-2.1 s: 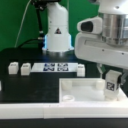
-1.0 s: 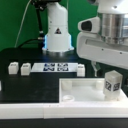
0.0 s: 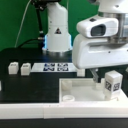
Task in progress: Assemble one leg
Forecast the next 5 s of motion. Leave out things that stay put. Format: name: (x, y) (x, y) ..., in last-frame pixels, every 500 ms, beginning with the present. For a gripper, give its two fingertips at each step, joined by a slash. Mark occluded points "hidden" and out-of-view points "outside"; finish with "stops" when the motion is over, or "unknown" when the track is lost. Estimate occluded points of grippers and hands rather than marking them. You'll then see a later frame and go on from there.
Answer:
gripper: (100, 82)/(124, 78) (105, 81)/(119, 79) (107, 80)/(119, 80) (107, 79)/(117, 82) (108, 78)/(116, 83) (103, 77)/(126, 84) (100, 80)/(126, 81) (100, 82)/(124, 79) (107, 81)/(118, 80) (108, 79)/(119, 82) (110, 78)/(118, 83)

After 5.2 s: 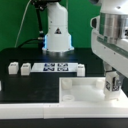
gripper: (110, 78)/(117, 83) (106, 76)/(123, 85) (104, 77)/outside (102, 80)/(127, 80) (104, 81)/(122, 79) (108, 80)/(119, 80) (108, 79)/(119, 82) (108, 79)/(117, 83) (107, 76)/(122, 85) (107, 76)/outside (102, 79)/outside

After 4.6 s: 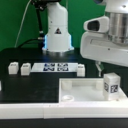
gripper: (106, 76)/outside (102, 80)/outside (101, 82)/(125, 79) (107, 81)/(119, 80) (107, 80)/(119, 81) (108, 78)/(117, 83) (108, 77)/(117, 83) (105, 75)/(127, 84) (101, 78)/(127, 82) (100, 82)/(123, 79) (104, 82)/(116, 79)

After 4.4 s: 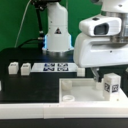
white square leg with tags: (112, 87) (111, 87) (111, 87) (110, 87) (110, 87) (110, 87) (110, 87) (110, 87) (110, 87) (109, 87) (107, 87)
white square tabletop with sockets: (89, 93) (88, 93) (87, 93) (86, 93) (87, 92) (87, 92) (87, 92) (87, 92) (87, 92) (86, 92) (84, 92)
gripper: (101, 81)/(125, 79) (102, 83)/(118, 78) (106, 82)/(115, 79) (105, 81)/(117, 81) (106, 79)/(117, 82) (108, 78)/(119, 83) (102, 77)/(126, 84) (99, 80)/(125, 81) (100, 83)/(121, 79) (100, 84)/(117, 79) (104, 82)/(114, 81)

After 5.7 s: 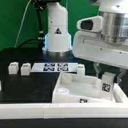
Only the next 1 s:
white square tabletop with sockets: (86, 88) (86, 91) (86, 91)
gripper: (104, 79)/(115, 82) (98, 77)/(112, 83) (94, 76)/(116, 85)

